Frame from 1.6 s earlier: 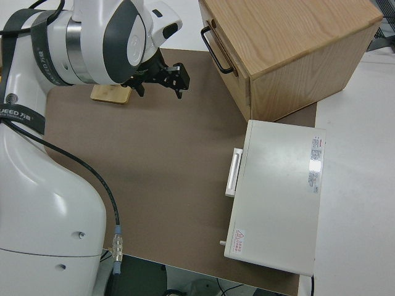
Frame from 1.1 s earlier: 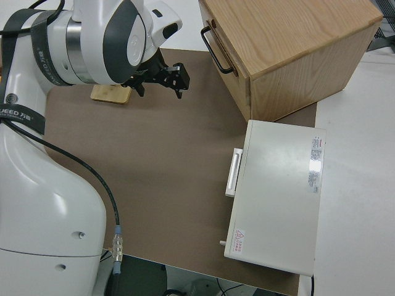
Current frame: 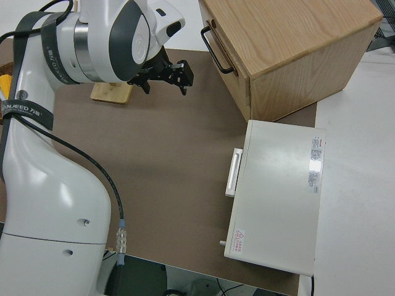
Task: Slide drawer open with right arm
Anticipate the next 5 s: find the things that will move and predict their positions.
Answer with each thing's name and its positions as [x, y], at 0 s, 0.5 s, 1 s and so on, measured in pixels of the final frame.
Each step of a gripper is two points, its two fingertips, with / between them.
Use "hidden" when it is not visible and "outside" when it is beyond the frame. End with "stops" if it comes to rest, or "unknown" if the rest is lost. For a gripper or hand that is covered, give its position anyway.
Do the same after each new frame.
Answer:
robot's right gripper: [184, 93]/[150, 92] [182, 89]/[148, 89] [184, 86]/[151, 88] [168, 83]/[138, 91] [147, 71]/[128, 88] [150, 71]/[142, 90] [148, 63]/[148, 84] [153, 56]/[158, 77] [174, 49]/[180, 70] [188, 44]/[194, 65] [203, 39]/[208, 61]

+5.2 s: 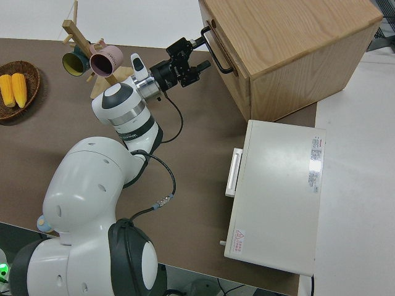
wooden drawer with black handle: [270, 37] [270, 37] [265, 39] [260, 41] [254, 44] [236, 52] [218, 60] [203, 66] [194, 69] [190, 70] [188, 71]
small green carton: hidden hidden hidden hidden [235, 62] [216, 70] [198, 78] [182, 85] [173, 88] [169, 89] [167, 91]
robot's right gripper: [205, 39]/[210, 61] [210, 38]/[215, 59] [219, 41]/[220, 48] [217, 43]/[218, 47] [202, 50]/[203, 54] [183, 59]/[184, 63] [161, 70]/[163, 74] [149, 76]/[151, 80] [137, 78]/[139, 82] [132, 80]/[135, 84] [132, 80]/[135, 84]

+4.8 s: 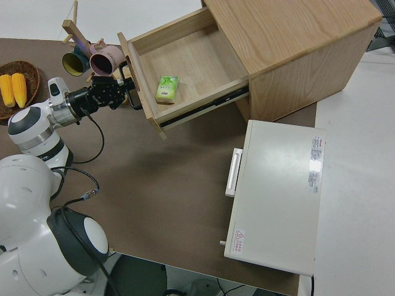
robot's right gripper: [132, 80]/[135, 84] [121, 75]/[128, 86] [116, 73]/[128, 90] [115, 81]/[122, 98] [104, 86]/[101, 100] [99, 90]/[84, 100] [113, 96]/[86, 97] [147, 93]/[112, 88] [175, 99]/[140, 95] [184, 102]/[149, 97] [187, 104]/[152, 99]

